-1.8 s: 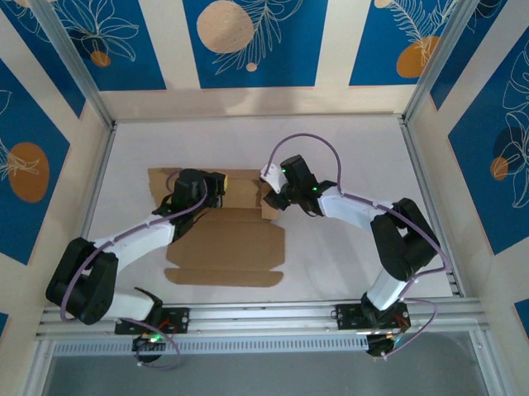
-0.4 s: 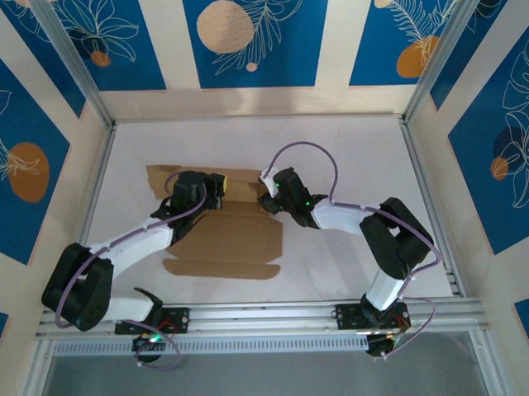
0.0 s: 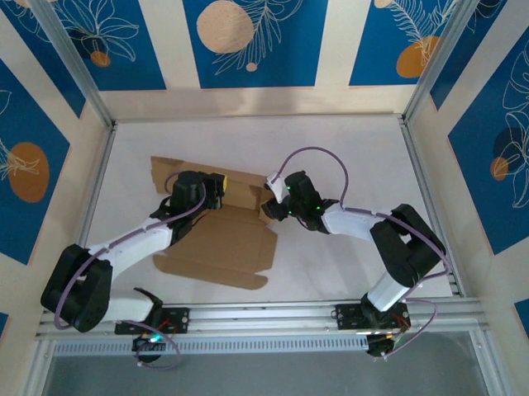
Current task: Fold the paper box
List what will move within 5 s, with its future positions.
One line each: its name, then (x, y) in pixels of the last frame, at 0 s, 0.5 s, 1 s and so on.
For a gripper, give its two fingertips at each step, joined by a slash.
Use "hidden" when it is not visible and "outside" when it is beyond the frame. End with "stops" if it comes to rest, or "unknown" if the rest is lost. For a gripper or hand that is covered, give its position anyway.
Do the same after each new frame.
brown cardboard box: (214, 221) (216, 223) (220, 221) (215, 198) (219, 203) (235, 218) (240, 218) (252, 217) (262, 216) stops
robot's left gripper: (226, 177)/(226, 177) (225, 177)/(225, 177) (221, 177)/(221, 177) (232, 179)/(232, 179) (208, 183)/(208, 167) (166, 142)/(186, 125) (213, 180)/(224, 170) (234, 181)/(243, 170) (238, 185)/(248, 174) (236, 173)/(247, 163) (242, 169)/(253, 159)
robot's right gripper: (263, 204)/(271, 197) (268, 196)/(270, 195) (265, 180)/(267, 179) (266, 169)/(268, 169) (270, 175)/(272, 174) (275, 177)/(277, 175) (270, 170)/(272, 169) (273, 165)/(275, 164) (276, 173)/(291, 165) (286, 169)/(296, 161) (284, 175)/(292, 163)

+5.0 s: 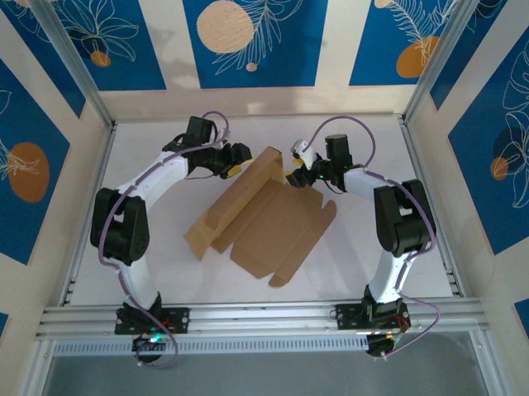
brown cardboard box: (262, 215) (262, 215) (268, 214) (270, 210) (271, 210) (273, 210) (274, 210) (274, 210) (273, 210) (272, 204) (274, 200)
robot's left gripper: (241, 169)/(252, 159) (247, 170)/(257, 160) (249, 169)/(258, 160) (250, 166)/(259, 157) (252, 169)/(262, 163) (229, 154)/(241, 150) (212, 187)/(225, 183) (204, 200)/(217, 197) (201, 199)/(213, 195) (198, 198)/(211, 194) (204, 195)/(218, 187)
robot's right gripper: (285, 175)/(293, 162) (273, 165)/(278, 155) (271, 163)/(272, 161) (272, 156)/(273, 155) (281, 167)/(290, 156) (288, 151)/(295, 146) (317, 136)/(317, 136) (271, 178)/(280, 180) (245, 200)/(253, 205) (245, 195)/(247, 196) (247, 185)/(247, 186)

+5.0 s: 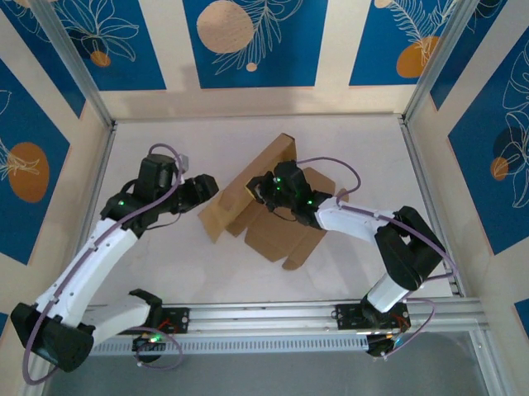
robot's left gripper: (203, 195)/(217, 187) (222, 195)/(231, 185) (227, 190)/(234, 181) (230, 188)/(232, 185) (220, 183)/(222, 180) (232, 176)/(234, 173) (237, 171)/(240, 168) (236, 168)/(238, 165) stops
robot's right gripper: (247, 186)/(247, 186) (244, 184)/(244, 184) (243, 182)/(243, 182) (241, 183)/(242, 187) (268, 163)/(282, 175) (302, 143)/(324, 150) (301, 149)/(318, 158) (299, 157)/(315, 163) (308, 145)/(327, 154) (295, 149)/(310, 162) (297, 152)/(309, 161)

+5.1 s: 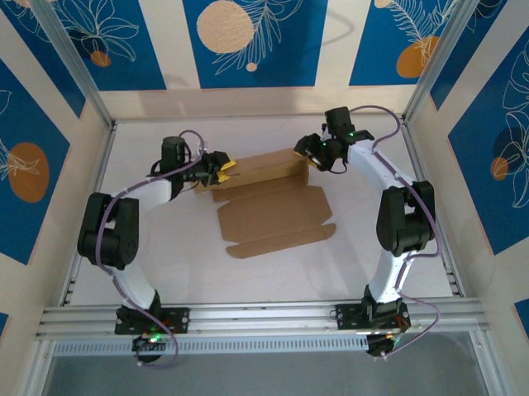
robot's left gripper: (233, 169)/(235, 162) (205, 175)/(211, 167) (206, 199)/(213, 193) (214, 195)/(222, 188) (214, 200)/(225, 192) (211, 202)/(223, 194) (215, 198)/(226, 190) (211, 188)/(221, 180) (195, 187)/(206, 178) (194, 181)/(201, 176) (212, 194)/(216, 192)
robot's right gripper: (298, 152)/(310, 161) (300, 152)/(312, 160) (299, 152)/(312, 160) (299, 152)/(312, 160) (299, 152)/(311, 159) (298, 152)/(310, 160) (296, 154)/(308, 163) (295, 163)/(306, 173) (300, 162)/(312, 172) stops

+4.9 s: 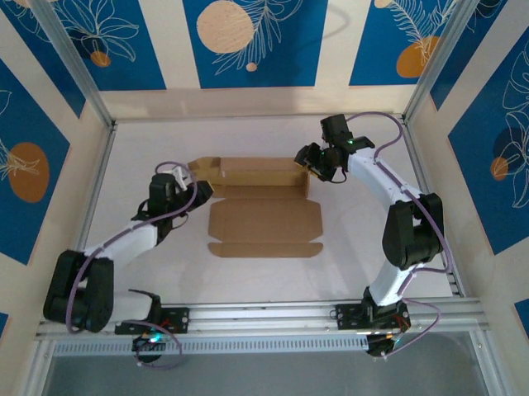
robot's left gripper: (207, 189)/(212, 186) (212, 185)/(218, 182) (208, 189)/(217, 183) (213, 184)/(222, 177) (229, 182)/(235, 175) (227, 186)/(235, 178) (182, 154)/(195, 148) (174, 161)/(184, 151) (198, 169)/(205, 162) (210, 169)/(220, 166) (208, 173)/(220, 175)
robot's right gripper: (299, 163)/(312, 172) (297, 160)/(310, 168) (296, 158)/(311, 164) (296, 159)/(310, 165) (296, 159)/(311, 165) (296, 159)/(311, 164) (295, 159)/(310, 164) (294, 159)/(309, 163) stops

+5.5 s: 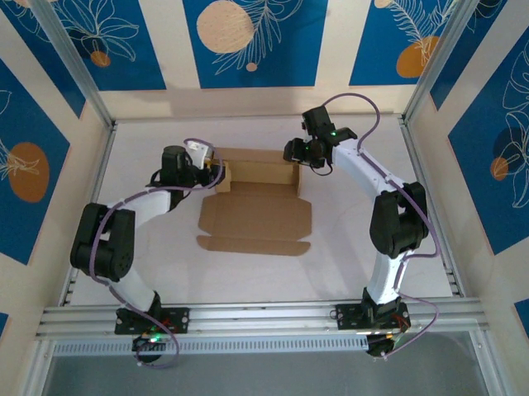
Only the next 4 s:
brown cardboard box: (255, 201) (254, 201) (252, 201) (252, 202) (250, 202) (249, 203) stops
robot's left gripper: (214, 163)/(226, 167) (214, 165)/(221, 168) (213, 164)/(221, 167) (210, 164)/(215, 165) (210, 168)/(217, 169) (210, 170)/(212, 170) (209, 169)/(211, 169) (209, 170)/(210, 170) (199, 174)/(216, 172)
robot's right gripper: (288, 157)/(303, 160) (287, 158)/(302, 161) (286, 158)/(301, 162) (284, 159)/(299, 164) (284, 161)/(298, 165) (283, 162)/(297, 167) (280, 165)/(294, 172) (278, 166)/(292, 173) (282, 167)/(296, 173)

